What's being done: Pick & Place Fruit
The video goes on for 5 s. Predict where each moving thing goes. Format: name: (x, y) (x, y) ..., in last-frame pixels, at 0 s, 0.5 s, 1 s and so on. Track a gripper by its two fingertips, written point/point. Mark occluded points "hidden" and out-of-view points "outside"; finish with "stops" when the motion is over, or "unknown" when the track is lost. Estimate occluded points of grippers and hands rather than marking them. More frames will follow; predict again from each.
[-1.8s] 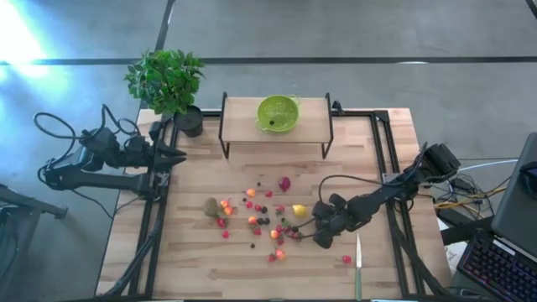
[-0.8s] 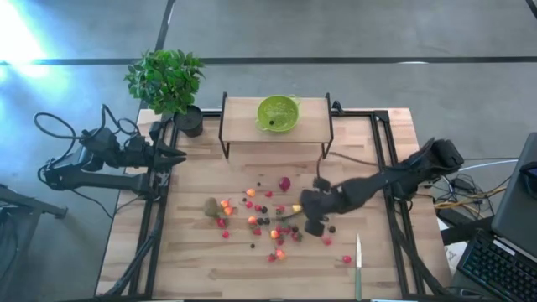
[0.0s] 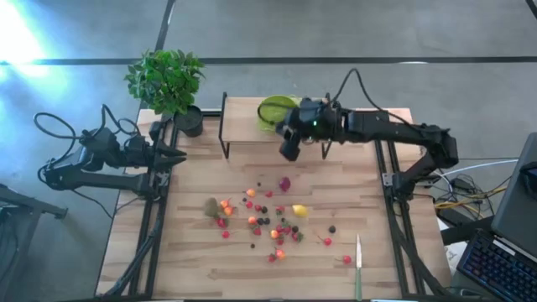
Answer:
blackberry: (279, 128) (286, 114) hidden hidden (276, 119) (283, 119) (279, 116) stops
robot's right gripper: (277, 129)/(280, 123) (284, 115)/(288, 110) (282, 116)/(286, 111) (286, 116)/(291, 110) (285, 112)/(291, 105) (291, 127)/(293, 123) (310, 176)/(311, 174) (326, 217)/(327, 213) (329, 235)/(330, 227) (328, 243)/(329, 231) (328, 250)/(327, 235)

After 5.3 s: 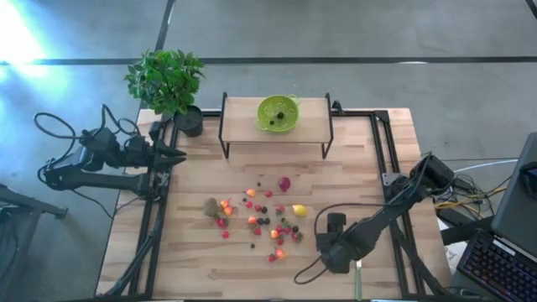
robot's right gripper: (327, 251)/(327, 237) (327, 251)/(326, 240) (325, 247)/(324, 242) (321, 239)/(321, 238) (329, 240)/(329, 236) (325, 249)/(325, 239) (326, 249)/(327, 238) (326, 246)/(326, 241) (326, 239)/(326, 234) (312, 206)/(312, 200) (294, 166)/(294, 160)

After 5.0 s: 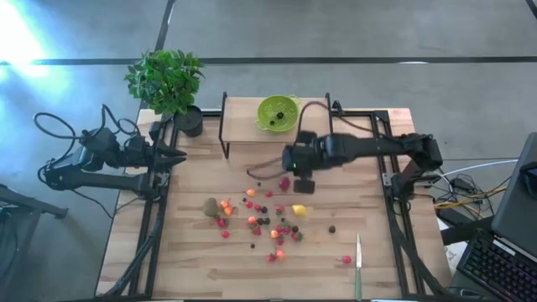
robot's right gripper: (294, 166)/(294, 160) (282, 123)/(284, 117) (286, 119)/(289, 114) (287, 120)/(291, 112) (291, 124)/(296, 114) (308, 153)/(310, 146) (322, 191)/(323, 186) (337, 221)/(338, 212) (333, 237)/(334, 226) (331, 240)/(333, 229) (331, 235)/(333, 225)

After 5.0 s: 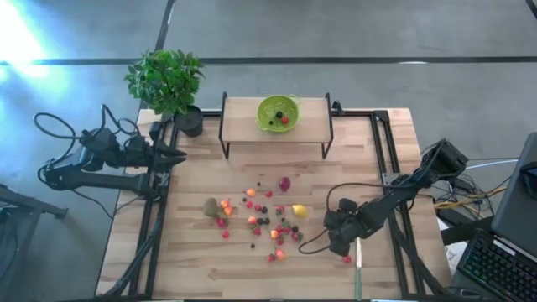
blackberry: hidden hidden hidden hidden hidden hidden (285, 127) (285, 119) (281, 119) (276, 120) (274, 120)
robot's right gripper: (331, 235)/(333, 225) (330, 234)/(333, 223) (330, 231)/(332, 223) (329, 230)/(330, 224) (310, 222)/(310, 215) (283, 172)/(284, 165) (283, 127)/(285, 122) (284, 121)/(287, 116) (285, 119)/(290, 112) (288, 124)/(293, 116) (301, 176)/(302, 169)

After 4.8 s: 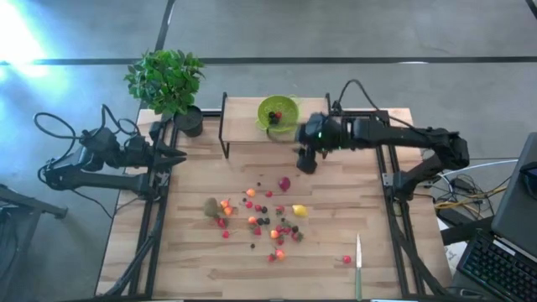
robot's right gripper: (293, 151)/(295, 143) (315, 207)/(315, 201) (328, 235)/(328, 232) (337, 247)/(337, 243) (343, 253)/(343, 249) (350, 252)/(351, 247) (348, 258)/(350, 248) (349, 264)/(349, 255) (346, 267)/(347, 257) stops

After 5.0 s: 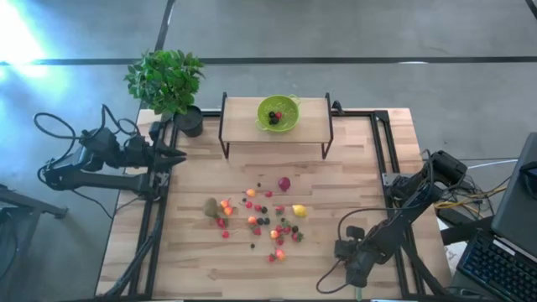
red cherry: hidden hidden (318, 204) (303, 179) (294, 140) (291, 122) (288, 113) (287, 115) (279, 114) stops
robot's right gripper: (344, 264)/(344, 258) (339, 246)/(339, 240) (320, 215)/(319, 209) (300, 183)/(300, 177) (289, 141)/(291, 135) (291, 117)/(294, 112) (284, 116)/(287, 111) (283, 118)/(286, 114) (283, 119)/(287, 112) (282, 117)/(286, 110) (286, 120)/(288, 116)

